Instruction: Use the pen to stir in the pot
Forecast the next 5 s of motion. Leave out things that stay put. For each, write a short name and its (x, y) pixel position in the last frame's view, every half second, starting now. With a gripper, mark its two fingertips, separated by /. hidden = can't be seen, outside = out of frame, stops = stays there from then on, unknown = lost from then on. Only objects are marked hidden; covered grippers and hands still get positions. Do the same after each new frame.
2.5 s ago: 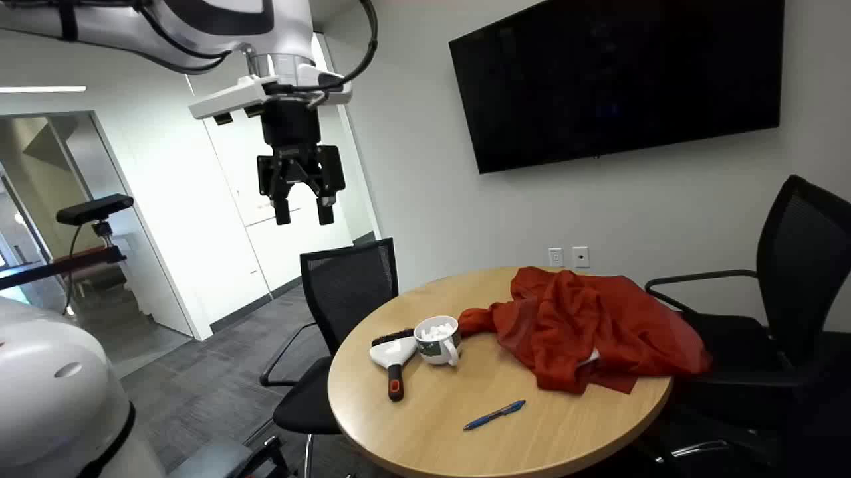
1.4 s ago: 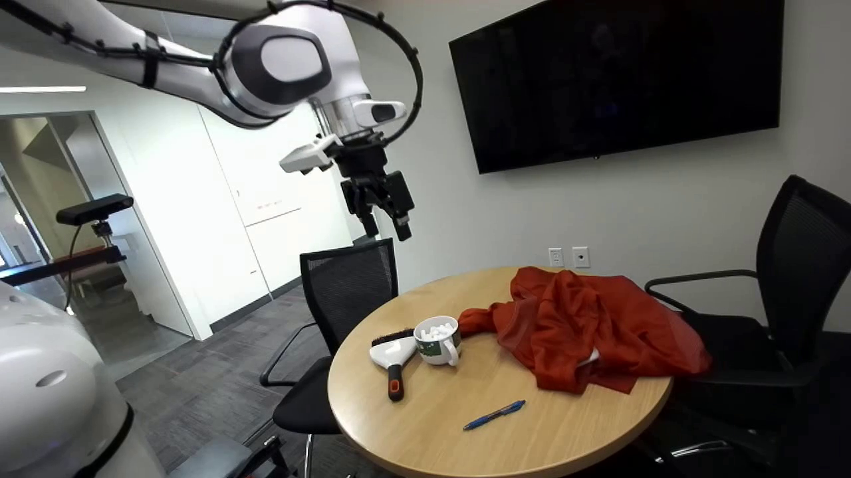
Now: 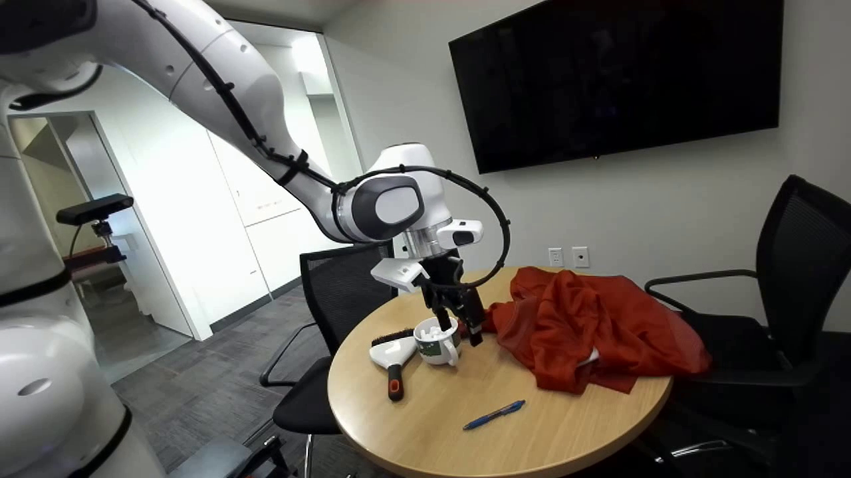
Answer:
blue pen: (495, 414) (495, 414) (495, 414) (495, 414) (495, 414) (495, 414) (493, 413) (477, 389) (452, 344) (439, 323) (436, 320)
gripper: (478, 342)/(449, 329) (488, 378)/(461, 359) (506, 395)/(480, 374) (517, 401)/(492, 380) (521, 409)/(498, 385) (522, 416)/(503, 396) (518, 406)/(512, 400) (509, 392)/(505, 388) (479, 338)/(476, 334) (458, 308)/(455, 305) (457, 309)/(454, 305)

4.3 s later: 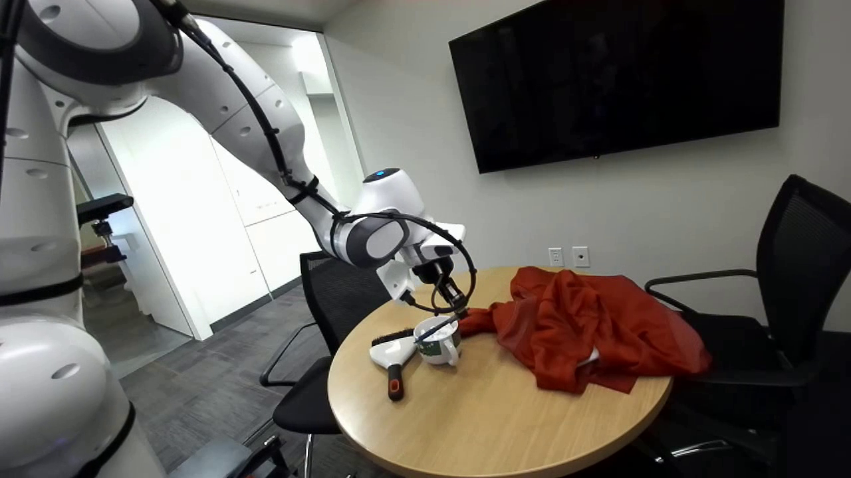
blue pen: (441, 325) (435, 320) (437, 320) (440, 307) (442, 292) (446, 295) (448, 304) (446, 310) stops
small white pieces: (443, 328) (443, 328) (443, 328) (443, 328) (443, 328) (443, 328) (443, 328) (443, 328) (444, 328) (457, 343) (473, 358)
gripper: (465, 317)/(462, 313) (456, 308)/(453, 305) (457, 310)/(454, 307) (462, 296)/(460, 293) (457, 270)/(454, 267) (460, 279)/(458, 276) (459, 285)/(457, 283) (457, 289)/(454, 288) (453, 295)/(451, 293) (446, 304)/(443, 302) (452, 297)/(449, 296)

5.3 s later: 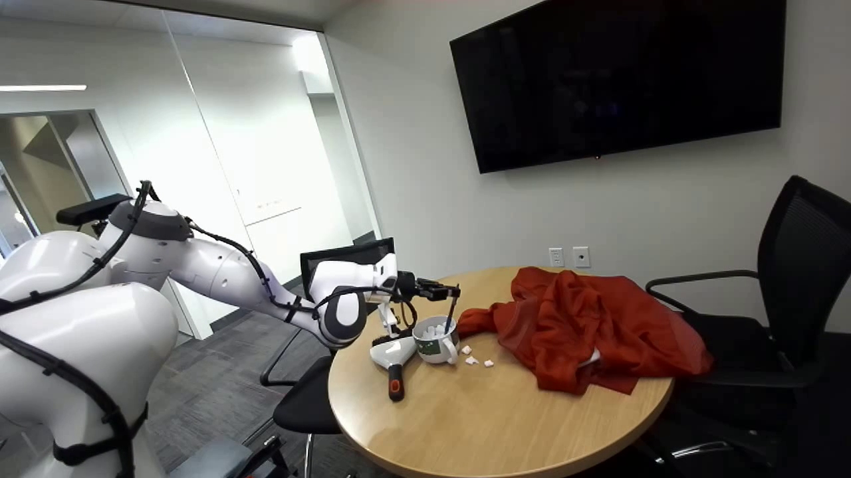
blue pen: (451, 312) (443, 312) (435, 312) (436, 314) (443, 316) (445, 315) (438, 308) (439, 299) (456, 304) (483, 344) (465, 378)
gripper: (458, 291)/(456, 289) (456, 293)/(454, 291) (442, 289)/(439, 287) (437, 294)/(434, 292) (447, 296)/(444, 294) (453, 295)/(450, 293) (442, 290)/(439, 288) (445, 272)/(442, 270) (466, 281)/(464, 279) (507, 319)/(504, 317) (493, 367)/(491, 363)

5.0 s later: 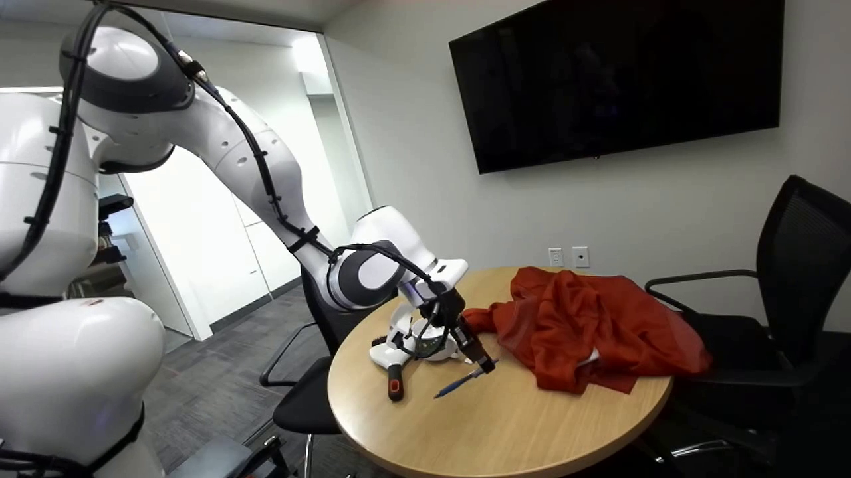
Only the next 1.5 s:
blue pen: (465, 378) (443, 392) (450, 397) (456, 417)
gripper: (493, 367)/(491, 363) (468, 390)/(468, 385) (472, 392)/(472, 382) (473, 398)/(472, 373)

